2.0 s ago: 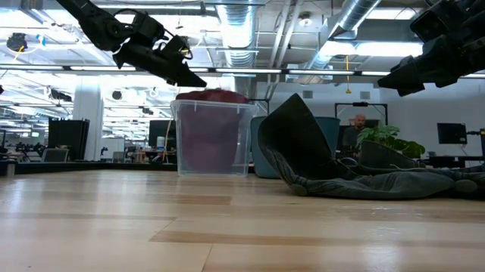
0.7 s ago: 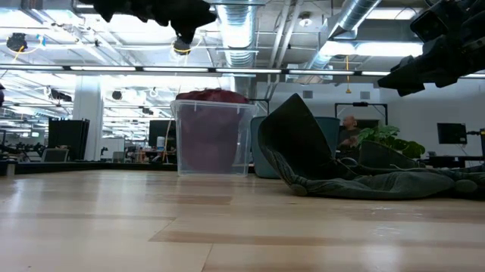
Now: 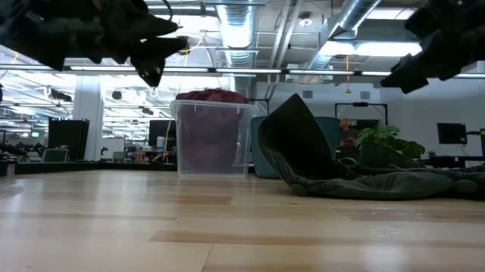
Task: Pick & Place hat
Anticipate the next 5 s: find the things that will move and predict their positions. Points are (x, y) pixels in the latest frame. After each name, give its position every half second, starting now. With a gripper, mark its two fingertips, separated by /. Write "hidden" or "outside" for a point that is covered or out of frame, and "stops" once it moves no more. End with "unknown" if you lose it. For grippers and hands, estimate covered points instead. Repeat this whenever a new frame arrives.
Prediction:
dark green baseball cap: (428, 172) (428, 172) (428, 172) (428, 172) (429, 172) (431, 172) (430, 160) (410, 112) (365, 72) (323, 52) (298, 69)
robot's left gripper: (184, 41)/(176, 28) (174, 13)/outside outside outside outside outside outside outside outside outside outside
robot's right gripper: (391, 72)/(384, 77) (404, 81)/(396, 86) outside/(464, 134) outside outside/(483, 186) outside outside/(483, 147) (421, 56)/(421, 56) (364, 9)/(364, 9) outside (298, 24)/(298, 24)

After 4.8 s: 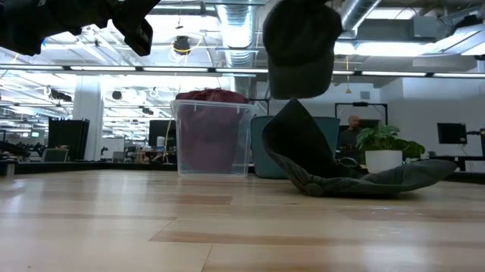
dark green baseball cap: (302, 47) (292, 97) (285, 117) (281, 118) (283, 121) (289, 132) (294, 142) stops
robot's right gripper: (305, 3)/(305, 3) (289, 64)/(289, 64) (284, 94)/(284, 94) (275, 89)/(275, 89) (279, 92)/(279, 92) (283, 93)/(284, 92) (285, 95)/(288, 92) (288, 94)/(290, 92) (303, 87)/(302, 88) (315, 52)/(312, 55) (350, 63)/(344, 67)

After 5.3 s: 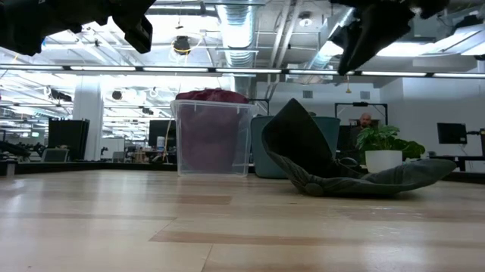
robot's left gripper: outside outside outside outside outside outside outside outside outside (185, 49)/(179, 38) (182, 82)/(176, 75)
robot's right gripper: (351, 61)/(342, 66) (365, 52)/(350, 58) (370, 92)/(354, 95) (396, 93)/(375, 98) (450, 93)/(420, 100) (429, 87)/(406, 85) (453, 69)/(430, 73) (418, 76)/(407, 82) (411, 57)/(401, 65) stops

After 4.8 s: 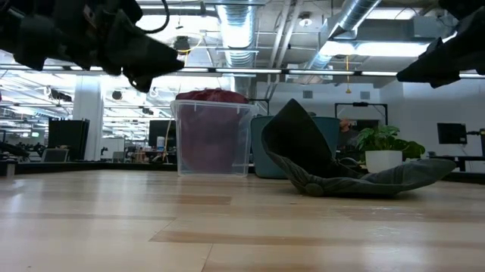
robot's left gripper: (183, 62)/(177, 53) (178, 97)/(172, 93) (178, 97)/(171, 94) (178, 97)/(171, 94) (178, 97)/(171, 94) (177, 98)/(172, 94) (178, 96)/(173, 91) (179, 95)/(174, 89) (181, 90)/(175, 86) stops
robot's right gripper: (412, 58)/(401, 66) (412, 74)/(401, 79) (413, 94)/(401, 95) (415, 117)/(402, 117) (408, 110)/(396, 111) (421, 104)/(403, 105) (449, 108)/(425, 109) (464, 110)/(435, 109) (466, 124)/(439, 120) (446, 91)/(424, 94) (420, 98)/(400, 101)

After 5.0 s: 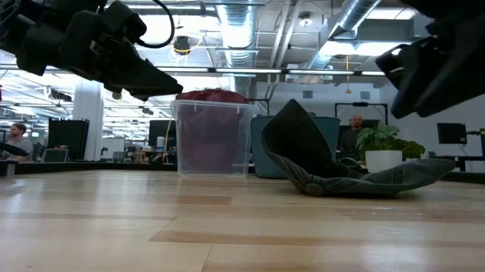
dark grey baseball cap: (344, 159) (344, 159) (343, 159) (341, 160) (336, 161) (327, 161) (320, 159) (319, 153) (335, 121) (368, 89) (359, 73)
robot's right gripper: (420, 98)/(400, 101) (407, 93)/(385, 97) (385, 180)/(356, 166) (373, 197)/(352, 183) (359, 187)/(354, 184) (345, 177)/(345, 177) (336, 161)/(336, 161) (337, 128)/(337, 128) (337, 69)/(337, 69) outside outside

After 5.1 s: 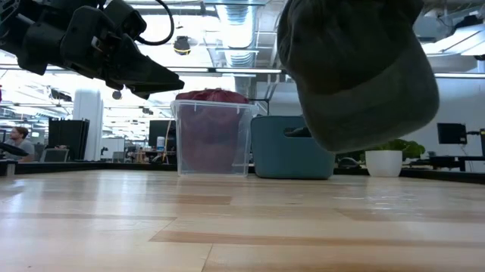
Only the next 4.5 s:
dark grey baseball cap: (355, 70) (338, 53) (316, 51) (302, 71) (290, 97) (279, 94) (279, 94) (283, 103) (285, 117) (289, 124)
robot's right gripper: outside outside outside (294, 15)/(294, 15) (281, 62)/(281, 62) (270, 60)/(270, 60) (282, 74)/(282, 74) (275, 82)/(275, 82) (281, 86)/(281, 86) (292, 114)/(292, 114)

